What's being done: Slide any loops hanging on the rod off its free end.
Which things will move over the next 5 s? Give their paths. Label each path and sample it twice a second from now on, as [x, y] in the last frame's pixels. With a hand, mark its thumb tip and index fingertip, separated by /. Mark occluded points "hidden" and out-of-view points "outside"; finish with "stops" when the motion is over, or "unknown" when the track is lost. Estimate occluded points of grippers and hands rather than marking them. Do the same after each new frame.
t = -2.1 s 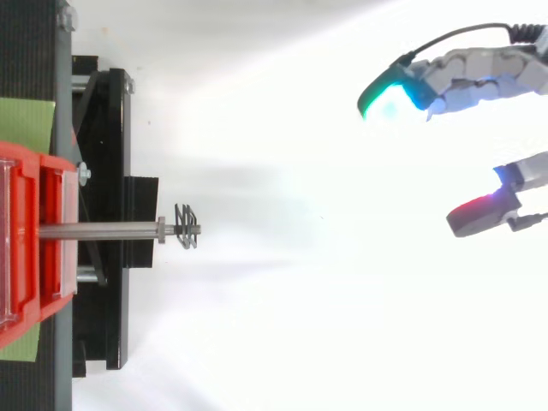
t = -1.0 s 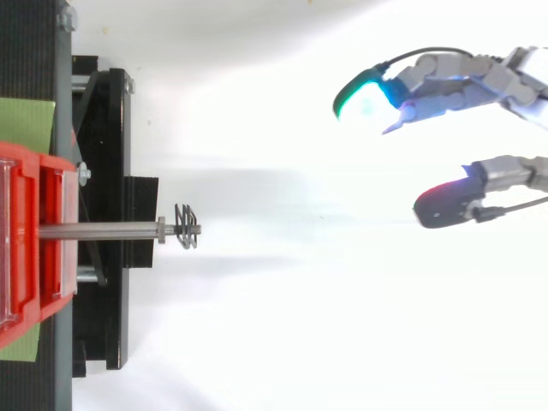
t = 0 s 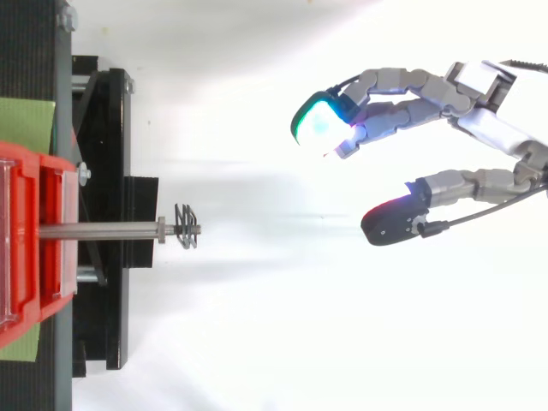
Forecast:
five-fingered robot hand: [362, 202]/[309, 151] [353, 199]/[301, 147] [331, 210]/[274, 137] [317, 214]/[274, 138] [300, 215]/[258, 136] [258, 218]/[211, 137] [215, 247]/[169, 153] [206, 265]/[154, 169] [205, 273]/[155, 182] [207, 277]/[161, 194] [209, 278]/[164, 201]

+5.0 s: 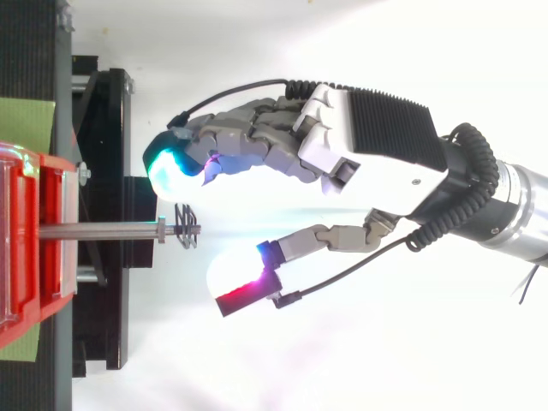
black rectangular loop: [181, 226] [181, 226] [181, 226] [181, 226] [181, 226] [181, 226] [181, 227] [181, 231] [181, 232] [184, 235] [191, 237]
black rectangular loop: [187, 227] [187, 227] [187, 227] [187, 227] [187, 227] [187, 225] [187, 227] [188, 227] [188, 227] [193, 227] [200, 226]
black rectangular loop: [192, 226] [192, 226] [192, 226] [192, 226] [192, 226] [192, 224] [193, 226] [193, 223] [193, 224] [200, 226] [209, 224]
five-fingered robot hand: [209, 278]/[164, 201] [194, 284]/[153, 211] [187, 289]/[147, 219] [184, 287]/[147, 225] [181, 280]/[147, 227] [174, 267]/[144, 232] [185, 275]/[153, 228] [191, 285]/[156, 235] [186, 272]/[156, 236] [185, 260]/[170, 249] [188, 262]/[176, 256]

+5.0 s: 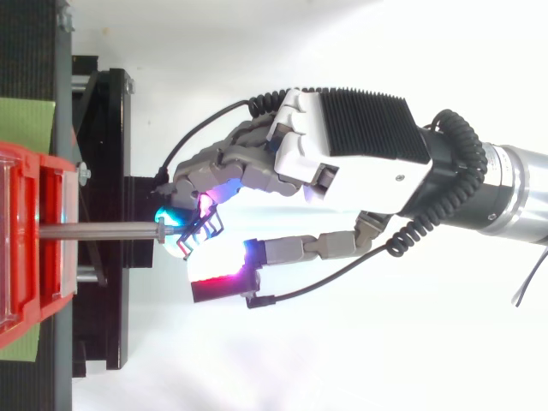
black rectangular loop: [191, 237] [195, 236] [217, 227] [242, 222] [301, 240] [310, 218] [309, 212] [316, 215] [322, 218] [329, 229] [333, 235]
black rectangular loop: [200, 226] [206, 233] [233, 215] [259, 211] [307, 235] [324, 216] [324, 214] [328, 221] [331, 228] [336, 233] [341, 238]
black rectangular loop: [209, 224] [213, 231] [242, 211] [269, 206] [313, 229] [333, 211] [336, 209] [340, 210] [344, 211] [349, 219] [353, 223]
five-fingered robot hand: [188, 262]/[176, 256] [196, 259]/[183, 255] [223, 250]/[216, 243] [249, 244]/[241, 235] [296, 251]/[289, 229] [325, 245]/[318, 236] [325, 235]/[324, 236] [331, 236]/[329, 237] [336, 237]/[335, 237] [345, 251]/[335, 239] [349, 255]/[336, 239]

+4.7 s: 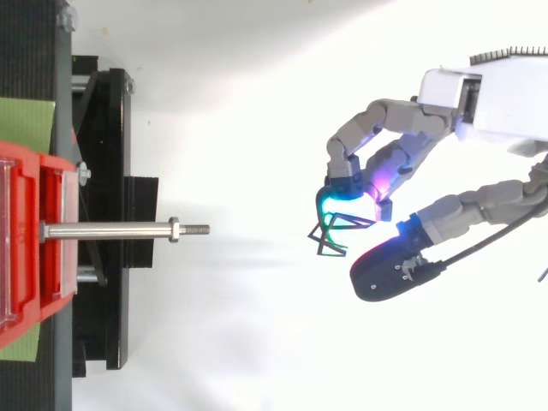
black rectangular loop: [331, 233] [334, 237] [337, 241] [338, 242] [337, 240] [338, 241] [341, 244] [344, 247] [345, 247] [347, 247] [351, 246]
black rectangular loop: [337, 235] [343, 240] [348, 245] [352, 247] [350, 242] [348, 241] [351, 243] [353, 245] [353, 245] [355, 244] [359, 245]
black rectangular loop: [351, 223] [354, 224] [357, 225] [359, 225] [356, 223] [356, 223] [359, 224] [362, 225] [362, 226] [363, 227] [365, 230]
five-fingered robot hand: [348, 257]/[336, 240] [349, 254]/[336, 239] [349, 251]/[337, 239] [348, 248]/[337, 237] [345, 244]/[338, 238] [342, 242]/[340, 241] [341, 242]/[342, 244] [343, 244]/[344, 246] [341, 242]/[344, 246] [341, 245]/[343, 248] [347, 257]/[343, 248]

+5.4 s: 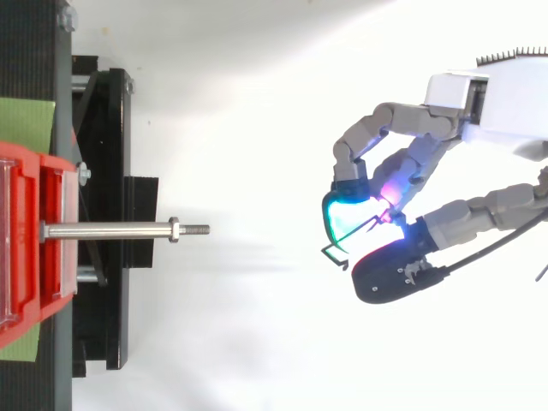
black rectangular loop: [345, 246] [345, 248] [345, 249] [345, 251] [345, 252] [346, 253] [341, 255] [337, 254] [338, 257] [340, 261] [341, 264]
black rectangular loop: [360, 249] [359, 250] [358, 251] [358, 252] [358, 253] [358, 253] [357, 256] [353, 258] [354, 262] [325, 275] [273, 292]
black rectangular loop: [361, 233] [361, 234] [360, 235] [359, 236] [359, 236] [358, 237] [356, 243] [353, 243] stops

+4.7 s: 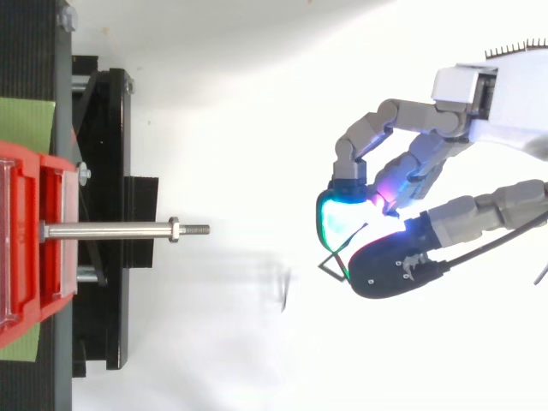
black rectangular loop: [281, 289] [267, 293] [256, 296] stops
five-fingered robot hand: [345, 256]/[338, 251] [344, 256]/[338, 253] [344, 258]/[338, 255] [347, 264]/[339, 258] [343, 265]/[341, 261] [347, 272]/[341, 261] [345, 269]/[340, 261] [344, 266]/[339, 261] [342, 264]/[339, 261] [341, 261]/[338, 261] [339, 257]/[337, 260]

